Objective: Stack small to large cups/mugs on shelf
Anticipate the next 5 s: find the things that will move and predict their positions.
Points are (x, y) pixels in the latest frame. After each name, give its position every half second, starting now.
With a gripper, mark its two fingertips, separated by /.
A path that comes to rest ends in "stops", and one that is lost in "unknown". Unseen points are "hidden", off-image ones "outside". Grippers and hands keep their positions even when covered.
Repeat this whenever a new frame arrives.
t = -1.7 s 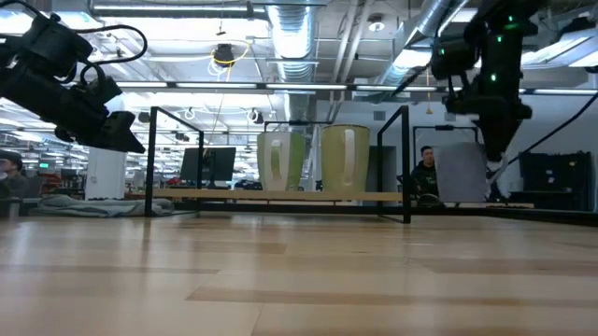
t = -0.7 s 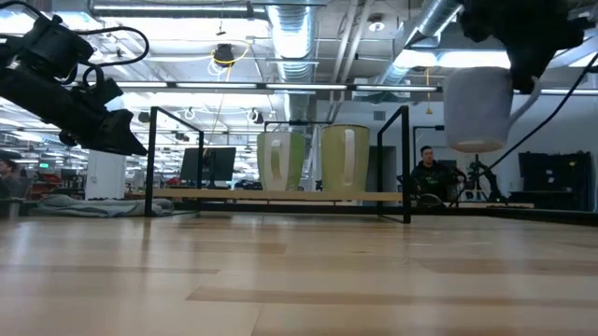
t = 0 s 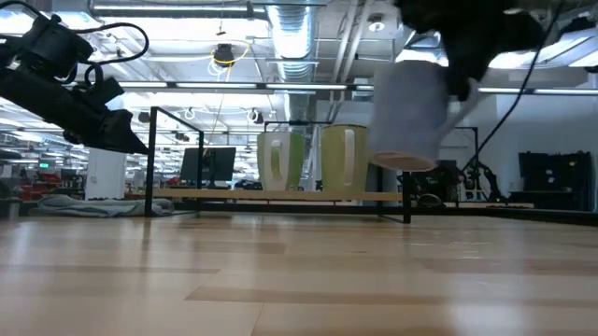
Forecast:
gray mug: (414, 116) (372, 129) (329, 142) (313, 161) (321, 177) (310, 175) (306, 175) (285, 173) (282, 178) (271, 179) (265, 178)
robot's right gripper: (458, 95)/(464, 98) (355, 85)/(364, 89) (308, 106)/(318, 110) (349, 140)/(359, 142) (343, 156)/(355, 157) (333, 154)/(347, 156) (329, 153)/(345, 156) (305, 147)/(323, 152) (298, 145)/(323, 152) (248, 122)/(290, 142) (189, 82)/(231, 113)

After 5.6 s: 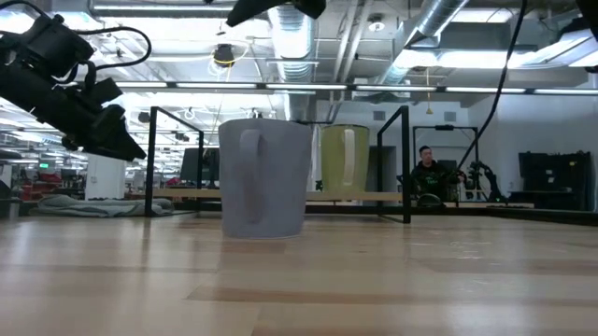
robot's left gripper: (134, 158)/(144, 157) (142, 153)/(151, 149) (143, 148)/(153, 144) (145, 144)/(154, 142) (141, 153)/(149, 151) (141, 160)/(147, 156) (138, 162)/(145, 159) (142, 126)/(152, 122) (150, 86)/(152, 77) (155, 70)/(144, 54) (166, 76)/(152, 59)
robot's right gripper: (205, 1)/(229, 26) (260, 16)/(271, 26) (291, 24)/(296, 33) (359, 33)/(362, 43) (412, 31)/(412, 44) (428, 35)/(427, 46) (433, 50)/(433, 59) (432, 50)/(433, 59) (436, 56)/(437, 65) (436, 49)/(435, 57) (460, 53)/(457, 63)

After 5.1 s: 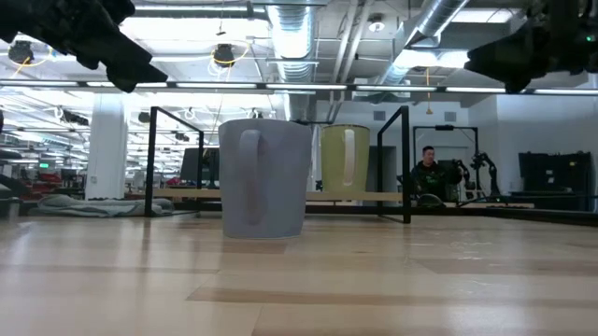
robot's left gripper: (167, 77)/(152, 60) (184, 66)/(163, 41) (196, 68)/(186, 34) (204, 50)/(200, 1) (229, 72)/(252, 33) (242, 109)/(280, 73) (237, 137)/(279, 106) (214, 172)/(256, 153) (208, 177)/(250, 160) (208, 178)/(251, 160) (229, 181)/(270, 165)
robot's right gripper: (465, 55)/(461, 65) (465, 73)/(461, 83) (468, 90)/(463, 98) (472, 106)/(467, 114) (472, 106)/(467, 114) (472, 106)/(467, 114) (472, 107)/(467, 113) stops

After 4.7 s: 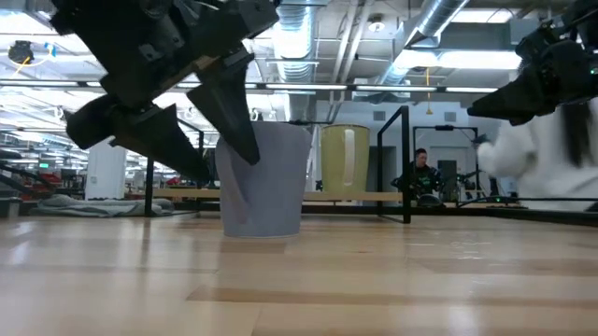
gray mug: (263, 178) (269, 179) (264, 178) (260, 177) (260, 175) (262, 174) (241, 136) (220, 99) (222, 102) (207, 85) (213, 111)
robot's left gripper: (213, 178)/(256, 160) (230, 181)/(266, 168) (234, 179)/(254, 173) (237, 177)/(243, 176) (240, 175)/(245, 173) (243, 173)/(247, 172) (236, 143)/(241, 142) (200, 95)/(203, 95) (211, 103)/(214, 104) (195, 84)/(198, 84) (197, 122)/(200, 122)
robot's right gripper: (472, 108)/(467, 114) (474, 112)/(468, 117) (474, 113)/(468, 118) (475, 114)/(469, 120) (475, 115)/(469, 120) (475, 116)/(469, 121) (476, 119)/(470, 123) stops

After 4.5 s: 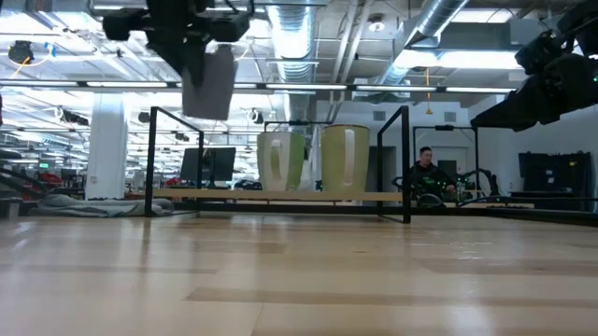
gray mug: (207, 85) (213, 111) (219, 138) (222, 155) (222, 155) (223, 155) (223, 155) (223, 155) (223, 155) (223, 155) (223, 161)
robot's left gripper: (195, 84)/(198, 84) (197, 122)/(200, 122) (214, 139)/(217, 139) (213, 156)/(216, 156) (214, 159)/(216, 159) stops

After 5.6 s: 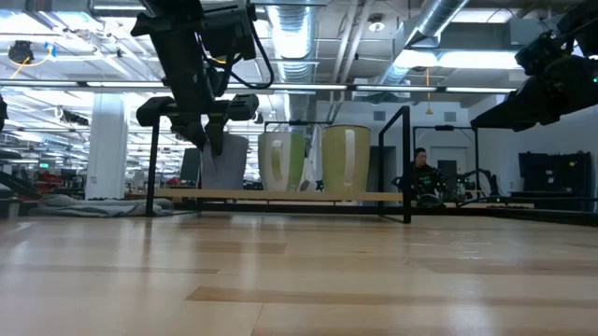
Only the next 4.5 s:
gray mug: (223, 161) (223, 161) (224, 161) (224, 161) (225, 161) (226, 161) (231, 161) (233, 161) stops
wooden shelf with black metal frame: (278, 173) (278, 173) (279, 173) (279, 173) (280, 173) (282, 173) (289, 173) (292, 174) stops
green and white mug: (281, 161) (281, 161) (281, 161) (282, 161) (283, 161) (284, 161) (290, 161) (292, 161) stops
large yellow mug: (346, 159) (346, 159) (346, 159) (346, 159) (348, 159) (349, 159) (354, 159) (356, 159) stops
robot's left gripper: (210, 162)/(219, 162) (211, 162)/(220, 162) (211, 161)/(220, 161) (212, 161)/(220, 161) (212, 160)/(223, 160) (206, 159)/(231, 158) (215, 150)/(241, 148) (204, 152)/(231, 151) (204, 154)/(232, 153) (212, 153)/(239, 151)

